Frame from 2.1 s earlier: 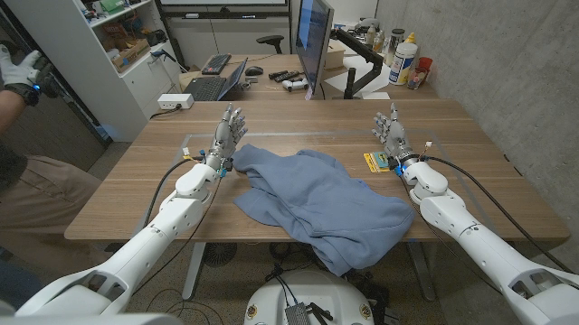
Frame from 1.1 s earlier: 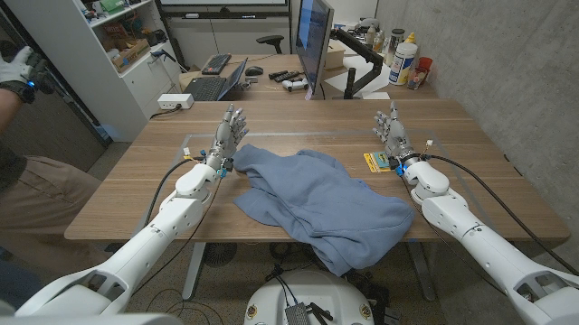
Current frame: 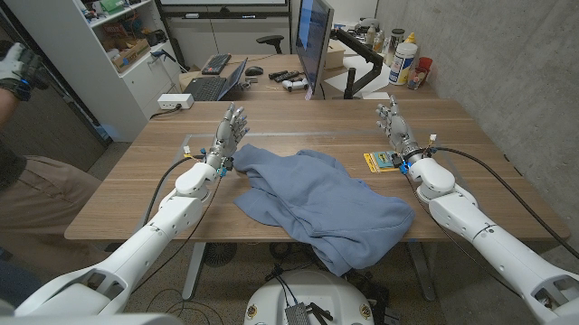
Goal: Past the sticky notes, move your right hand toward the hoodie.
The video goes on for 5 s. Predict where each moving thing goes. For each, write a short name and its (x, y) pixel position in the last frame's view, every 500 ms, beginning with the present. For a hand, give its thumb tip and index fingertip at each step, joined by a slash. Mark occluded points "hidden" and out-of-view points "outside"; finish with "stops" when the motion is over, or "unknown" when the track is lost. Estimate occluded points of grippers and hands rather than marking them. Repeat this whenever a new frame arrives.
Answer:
right robot hand: (392, 97)/(379, 105) (391, 94)/(378, 102) (389, 92)/(379, 98) (388, 89)/(379, 94) (387, 86)/(379, 90) (384, 85)/(377, 89) (372, 86)/(367, 89) (361, 89)/(358, 92) (351, 98)/(350, 94) (340, 110)/(343, 95) (334, 119)/(337, 102)
gloved human hand: (9, 51)/(20, 43) (3, 48)/(12, 40) (1, 47)/(7, 39) (0, 47)/(4, 38) outside outside outside outside outside outside outside

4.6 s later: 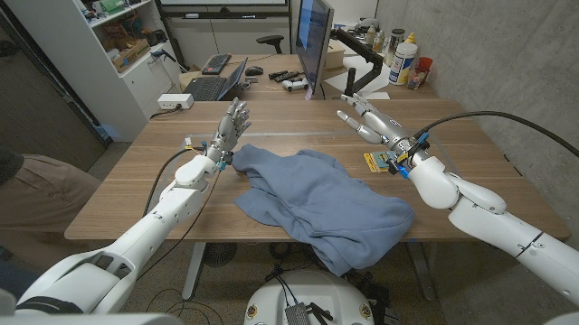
left robot hand: (236, 99)/(245, 102) (239, 98)/(248, 102) (241, 97)/(250, 102) (242, 97)/(253, 101) (243, 97)/(254, 101) (245, 97)/(256, 101) (248, 97)/(259, 101) (250, 98)/(261, 101) (251, 99)/(262, 102) stops
right robot hand: (338, 112)/(342, 96) (333, 120)/(336, 103) (329, 129)/(331, 111) (325, 135)/(327, 117) (320, 140)/(321, 122) (317, 146)/(318, 129) (315, 152)/(315, 135) (312, 158)/(311, 141) (310, 161)/(308, 146) (307, 165)/(305, 151) (306, 167)/(303, 154)

